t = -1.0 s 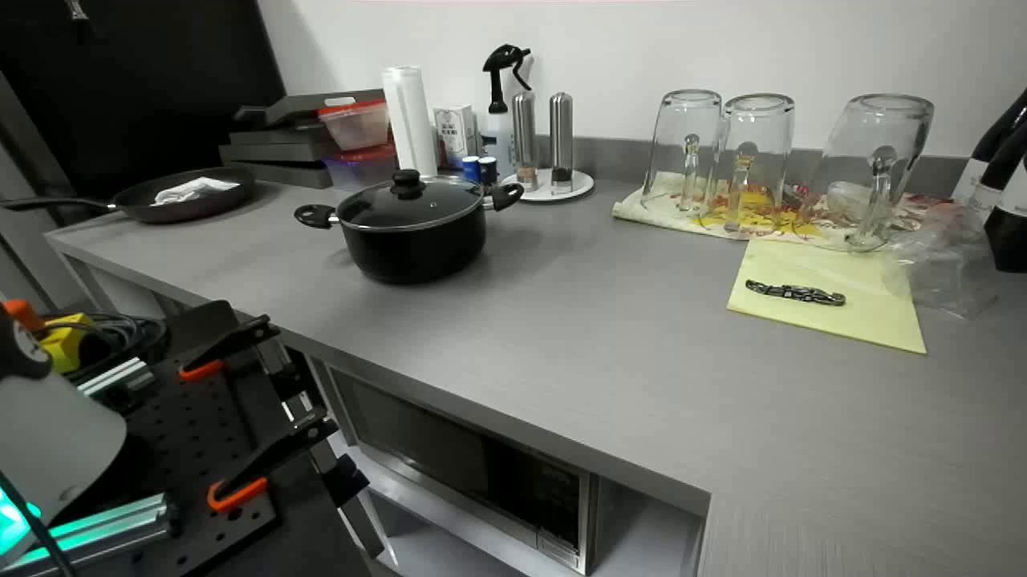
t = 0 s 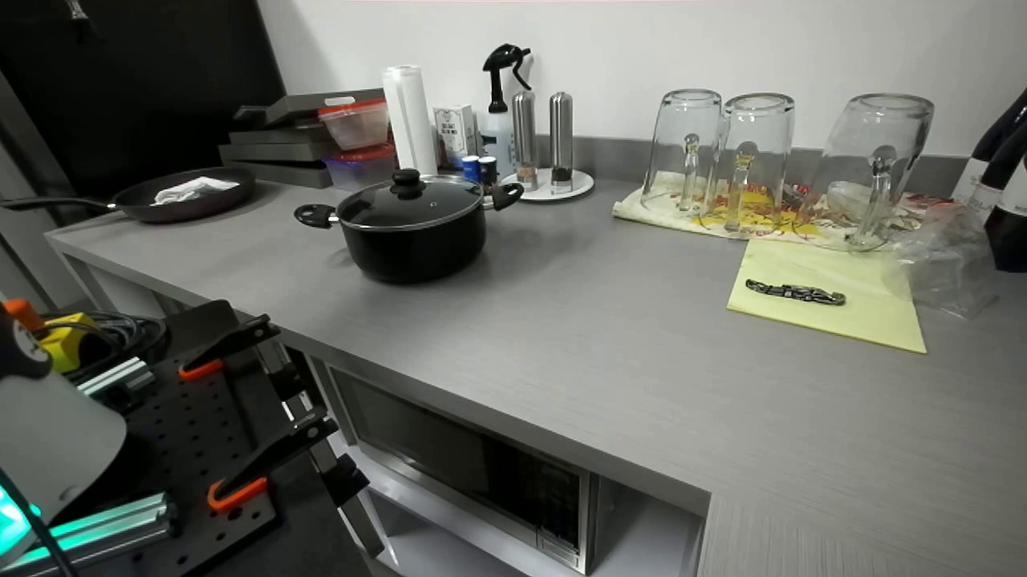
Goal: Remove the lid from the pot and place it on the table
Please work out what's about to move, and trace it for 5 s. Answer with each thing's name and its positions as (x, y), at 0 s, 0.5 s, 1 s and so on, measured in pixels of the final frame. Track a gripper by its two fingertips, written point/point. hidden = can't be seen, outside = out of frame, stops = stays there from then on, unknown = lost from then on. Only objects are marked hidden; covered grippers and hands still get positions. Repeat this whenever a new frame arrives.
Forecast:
glass pot lid with black knob: (409, 202) (409, 202) (409, 202) (409, 202) (409, 202) (409, 202) (408, 195) (442, 188) (482, 182) (520, 204) (538, 264)
gripper: outside (392, 72)/(330, 71) (420, 132)/(364, 132) (427, 161)/(375, 160) (427, 176)/(377, 174) (422, 182)/(395, 181) (421, 176)/(394, 175) (428, 136)/(401, 137) (488, 146)/(459, 144) (538, 177)/(508, 169) (558, 246)/(532, 235)

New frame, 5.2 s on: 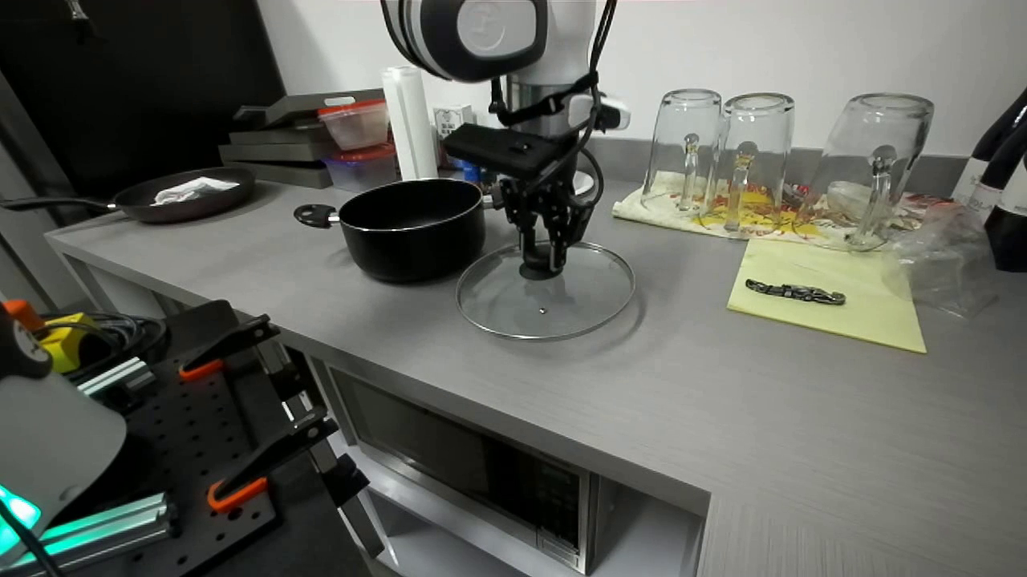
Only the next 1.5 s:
glass pot lid with black knob: (546, 288) (539, 311) stops
gripper: (556, 268)/(530, 257) (549, 292)/(525, 279) (554, 289)/(522, 272) (561, 276)/(517, 254)

